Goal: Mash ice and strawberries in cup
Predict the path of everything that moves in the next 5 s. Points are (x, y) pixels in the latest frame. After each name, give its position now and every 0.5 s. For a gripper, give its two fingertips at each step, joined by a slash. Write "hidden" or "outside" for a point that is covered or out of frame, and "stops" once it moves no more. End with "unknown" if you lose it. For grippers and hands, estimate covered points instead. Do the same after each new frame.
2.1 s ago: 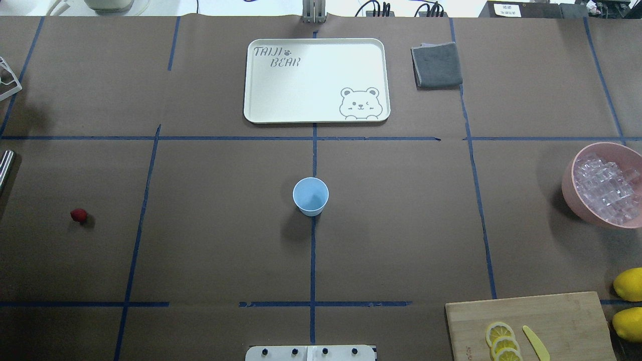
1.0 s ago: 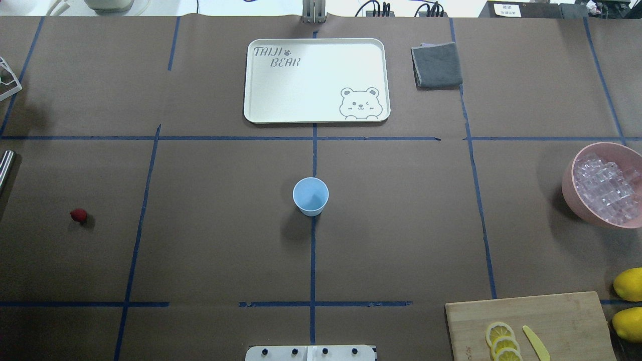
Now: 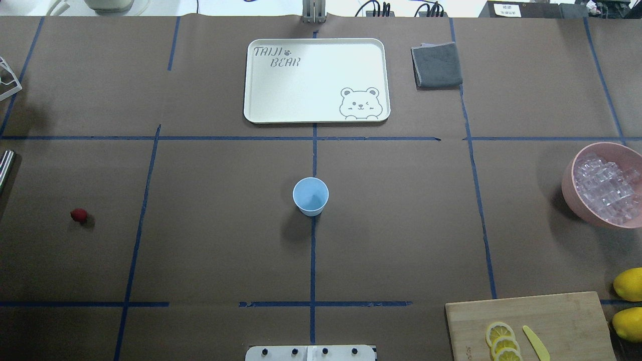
robot's right gripper: outside outside (634, 165)/outside (616, 174)/outside (609, 181)/outside (596, 191)/(635, 207) (592, 192)/(630, 207) (593, 193)/(627, 206) (592, 193)/(627, 206) (593, 194)/(624, 206) (600, 198)/(613, 203)

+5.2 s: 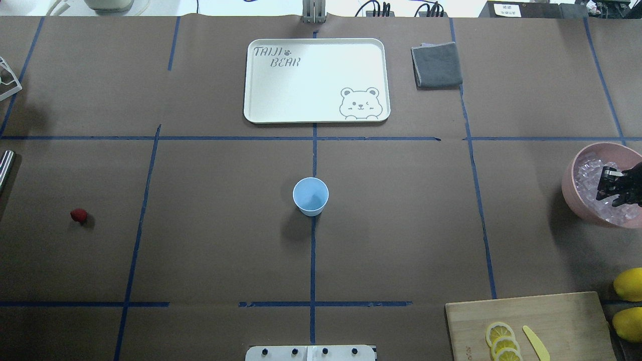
clear ice cube: (606, 202) (568, 183) (531, 164) (468, 163) (377, 180) (307, 194) (305, 197) (307, 203) stops
robot's right gripper: (598, 196)/(612, 201) (586, 180)/(599, 185) (542, 155)/(554, 160) (441, 157)/(453, 163) (326, 184)/(339, 190) (294, 192)/(306, 197) (299, 193)/(311, 199) (293, 187)/(325, 202) (340, 170)/(377, 188) (460, 155)/(499, 161) (555, 152)/(594, 148)

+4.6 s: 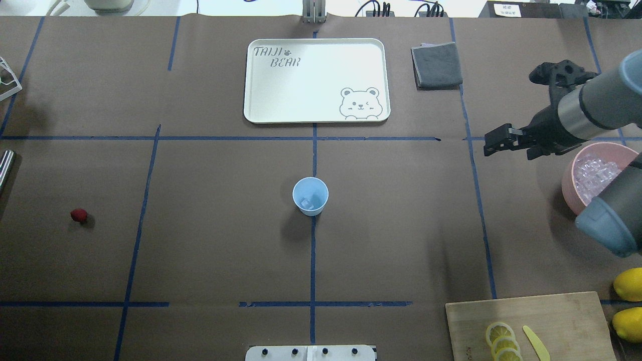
clear ice cube: hidden (621, 195) (621, 195) (621, 195) (621, 195) (621, 195) (621, 195) (621, 194) (569, 167) (465, 164) (353, 179)
robot's right gripper: (486, 152)/(526, 155) (569, 156)/(608, 151) (596, 176)/(633, 168) (605, 187)/outside (609, 190)/outside (608, 192)/(636, 187) (612, 194)/(630, 191) (613, 188)/(622, 187) (574, 161)/(583, 161) (456, 152)/(465, 155) (340, 180)/(350, 184)

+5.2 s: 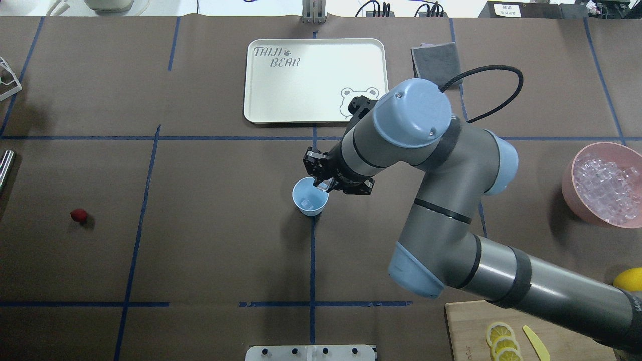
clear ice cube: (323, 186) (308, 193) (306, 197) (312, 202) stops
robot's right gripper: (318, 183)/(327, 187) (301, 190)/(310, 194) (302, 194)/(316, 201) (293, 186)/(330, 203) (361, 175)/(400, 188) (482, 165)/(521, 167) (568, 166)/(605, 157) (595, 176)/(627, 159) (598, 180)/(628, 162) (596, 184)/(626, 167) (590, 185)/(617, 169)

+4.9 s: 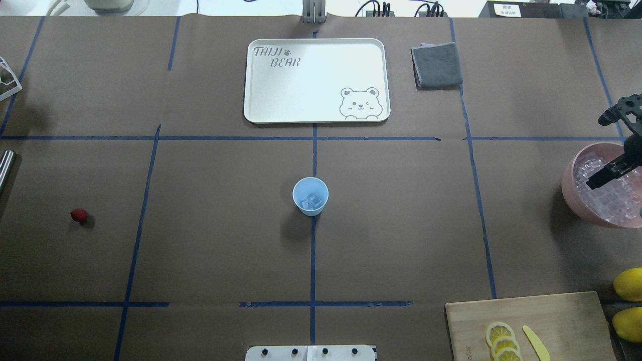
clear ice cube: (603, 185) (603, 185) (602, 184) (571, 168) (539, 152) (469, 146) (396, 169) (311, 202) (307, 202) stops
robot's right gripper: (590, 185)/(618, 169) (592, 186)/(614, 172) (601, 184)/(608, 180) (598, 171)/(605, 166) (563, 150)/(572, 148) (461, 145)/(470, 147) (362, 178)/(372, 180) (315, 200)/(325, 202) (302, 200)/(311, 201) (299, 197)/(314, 200) (295, 192)/(327, 199)

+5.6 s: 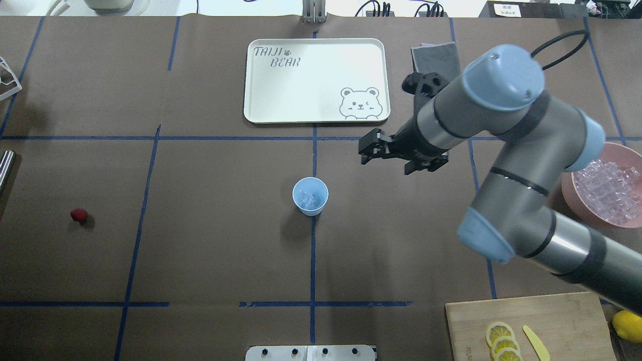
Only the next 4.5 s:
robot's left gripper: outside outside outside/(3, 197) (47, 205)/(83, 205) (69, 210)/(103, 210) (68, 212)/(103, 211) (69, 213)/(103, 212) (70, 214)/(103, 213) (72, 216)/(103, 216) (82, 218)/(98, 218)
robot's right gripper: (389, 154)/(428, 163) (507, 150)/(544, 149) (588, 154)/(625, 144) (610, 151)/outside stops

